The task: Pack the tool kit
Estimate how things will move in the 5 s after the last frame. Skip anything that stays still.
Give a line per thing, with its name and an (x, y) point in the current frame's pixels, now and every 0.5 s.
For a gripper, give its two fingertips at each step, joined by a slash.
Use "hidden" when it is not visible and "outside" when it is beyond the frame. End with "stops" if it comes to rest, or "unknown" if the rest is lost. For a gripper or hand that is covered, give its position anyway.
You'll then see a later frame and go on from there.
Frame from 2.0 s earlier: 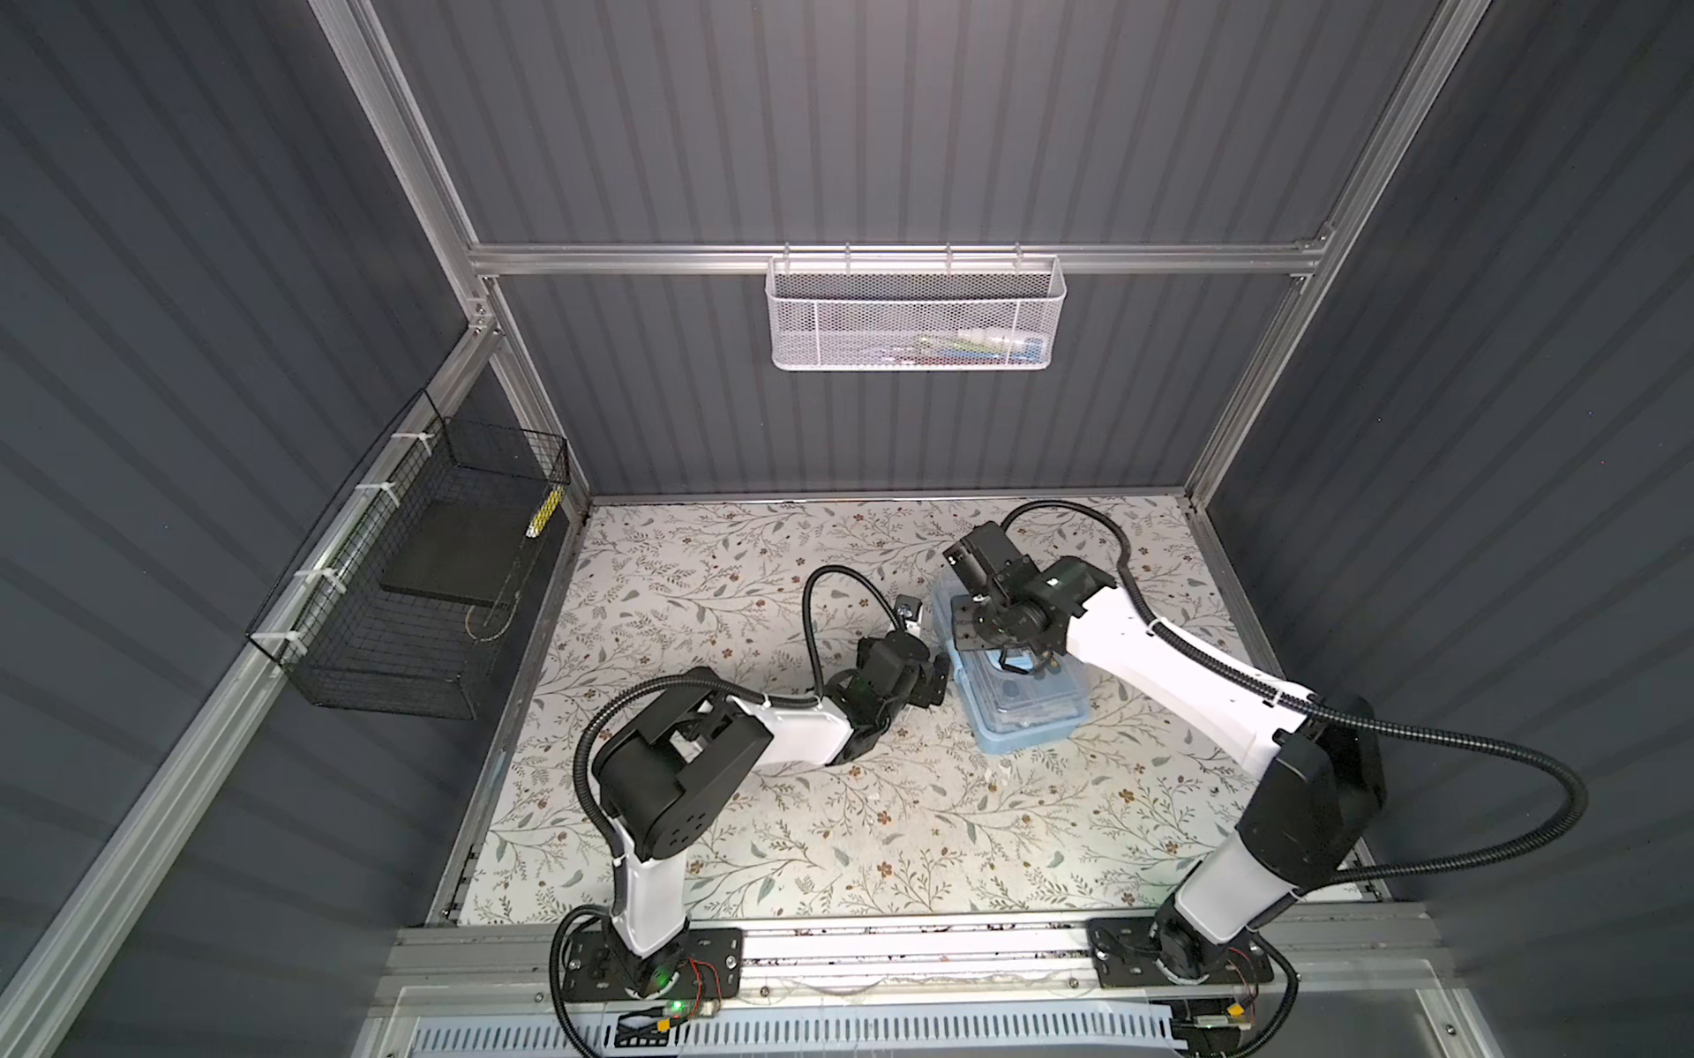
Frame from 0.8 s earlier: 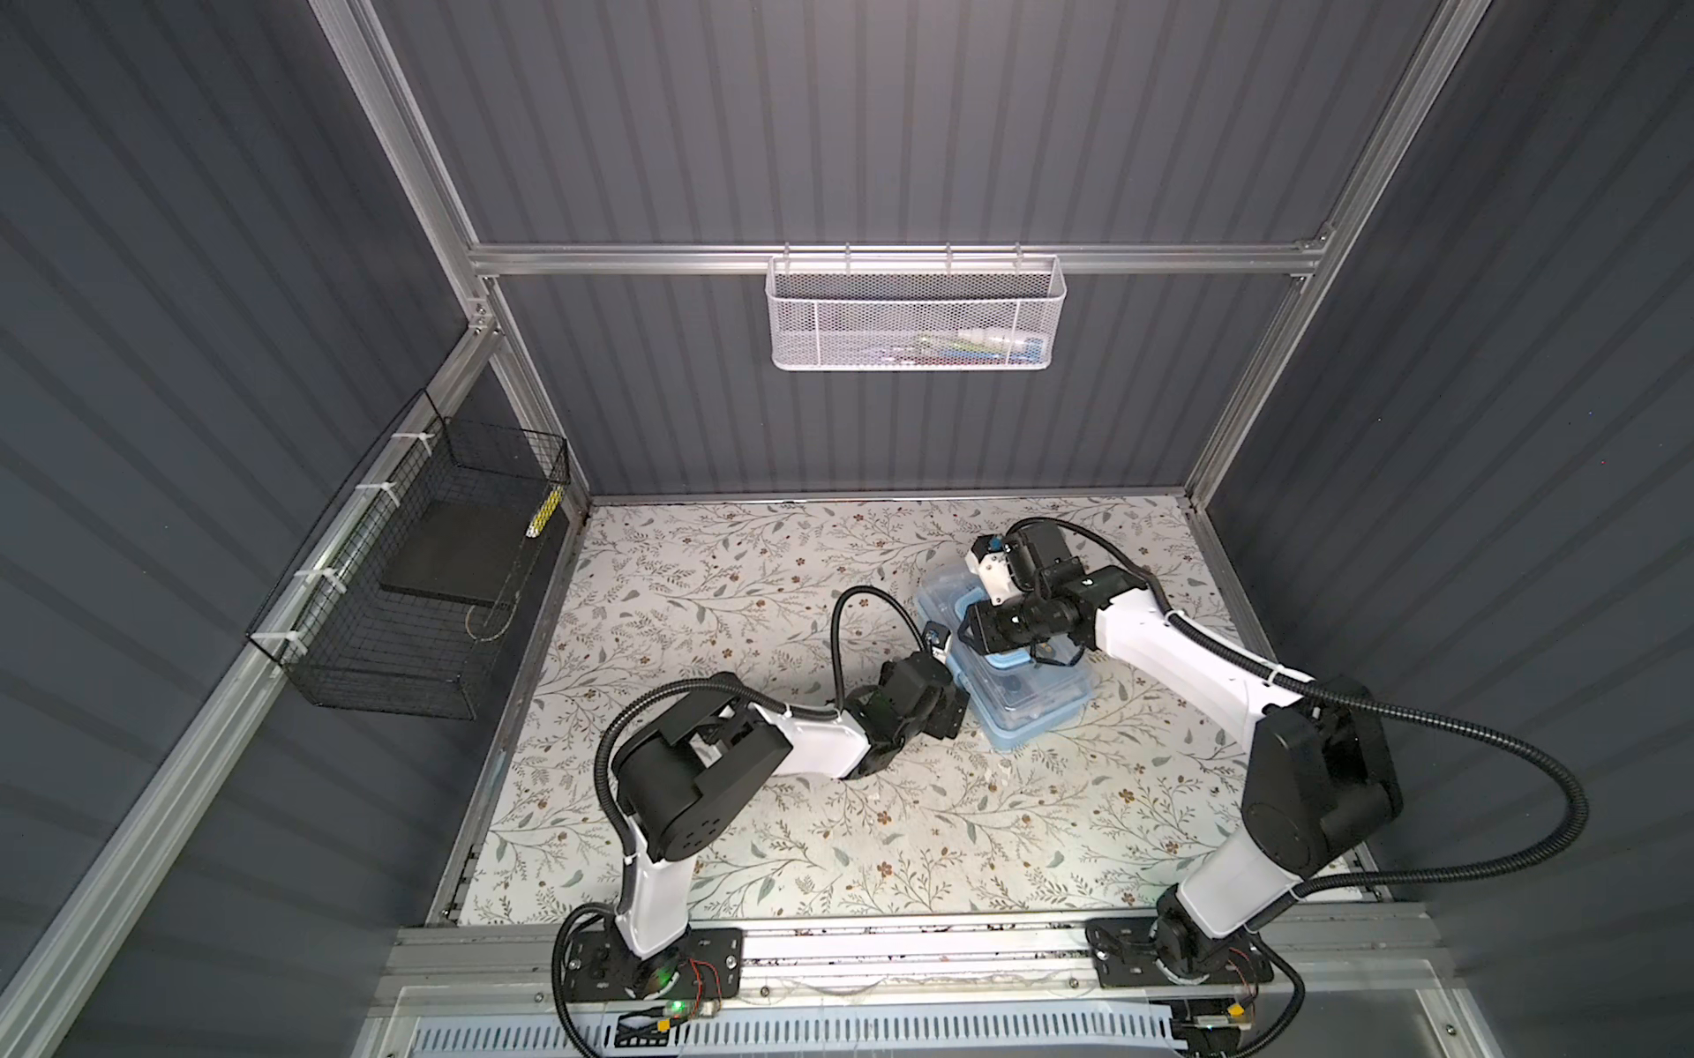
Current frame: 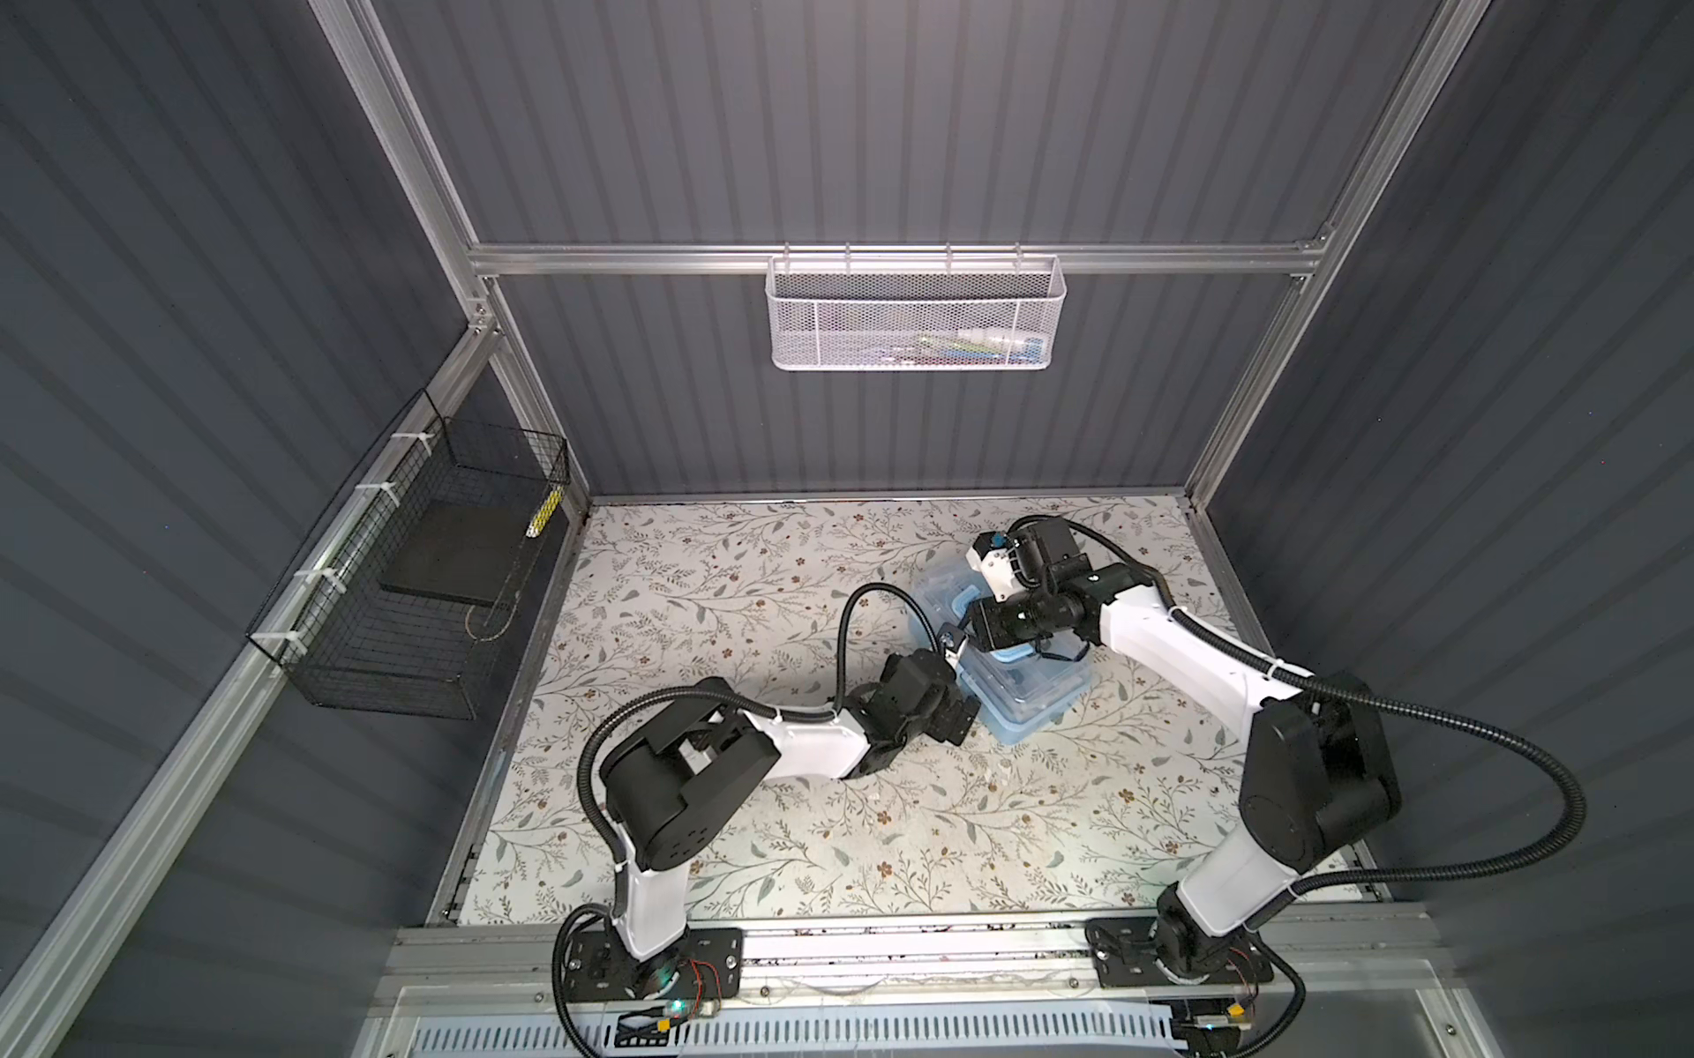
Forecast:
robot's left gripper: (921, 669)/(975, 701) (885, 673)/(931, 702) (911, 684)/(947, 714) (928, 659)/(964, 691) (937, 667)/(968, 703) (933, 663)/(963, 698) (931, 660)/(959, 692) stops

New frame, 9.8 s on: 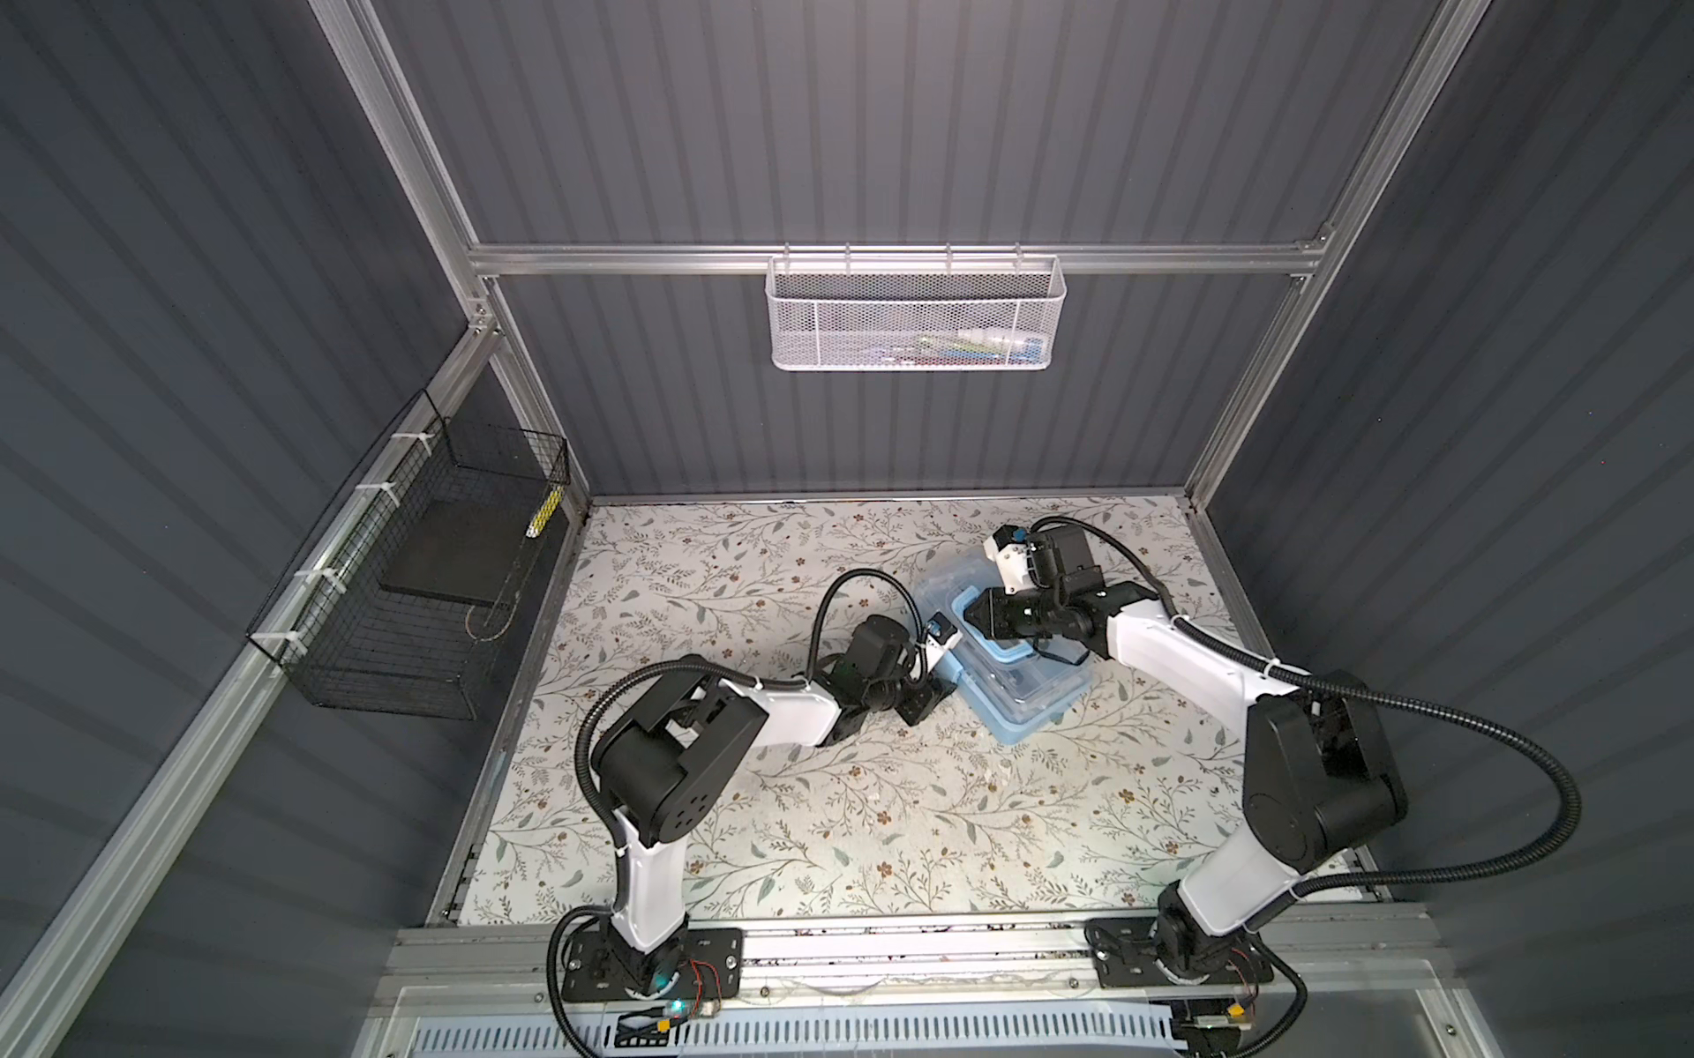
robot's left gripper: (931, 663)/(951, 684) (931, 663)/(951, 684) (931, 663)/(950, 684) (930, 662)/(949, 684) (927, 661)/(946, 682) (927, 661)/(947, 682) (934, 659)/(954, 680) (937, 656)/(957, 677) (914, 629)/(959, 670) (858, 609)/(914, 646) (731, 624)/(800, 629)
robot's right gripper: (965, 616)/(972, 615) (968, 614)/(971, 614) (968, 614)/(970, 614) (967, 614)/(970, 614) (964, 613)/(967, 613) (964, 613)/(967, 613) (965, 613)/(967, 613) (968, 611)/(971, 611) (965, 615)/(975, 615) (953, 622)/(1002, 624) (1052, 590)/(1117, 591)

